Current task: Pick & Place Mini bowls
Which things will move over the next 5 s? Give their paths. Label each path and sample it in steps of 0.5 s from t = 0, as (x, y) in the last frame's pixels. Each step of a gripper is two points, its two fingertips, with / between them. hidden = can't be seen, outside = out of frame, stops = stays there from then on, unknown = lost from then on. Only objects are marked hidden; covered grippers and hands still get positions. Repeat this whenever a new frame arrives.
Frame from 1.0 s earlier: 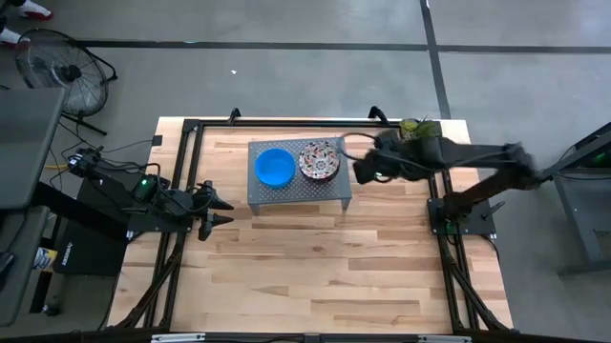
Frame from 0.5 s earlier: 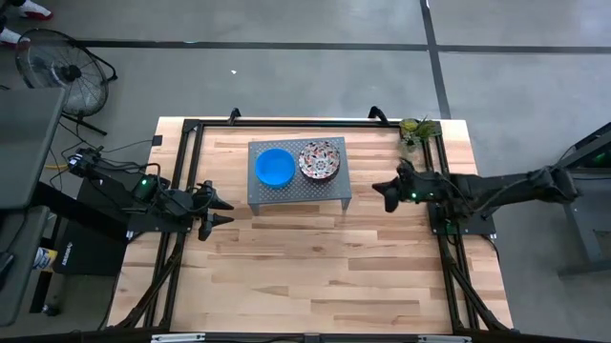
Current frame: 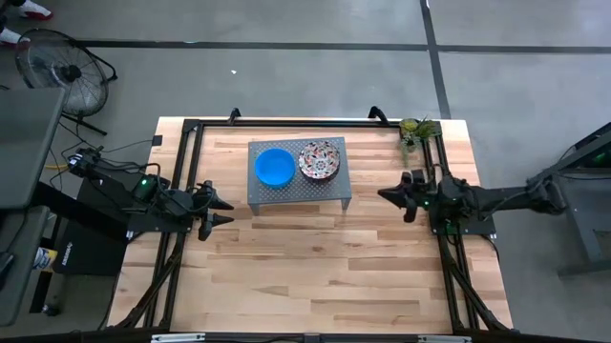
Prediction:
robot's left gripper: (234, 209)/(234, 219) (234, 209)/(234, 219) (234, 209)/(234, 219) (234, 209)/(234, 219) (231, 206)/(230, 217) (226, 198)/(225, 208) (229, 183)/(227, 191) (233, 185)/(229, 192) (238, 189)/(234, 197) (241, 194)/(239, 202) (241, 194)/(239, 202)

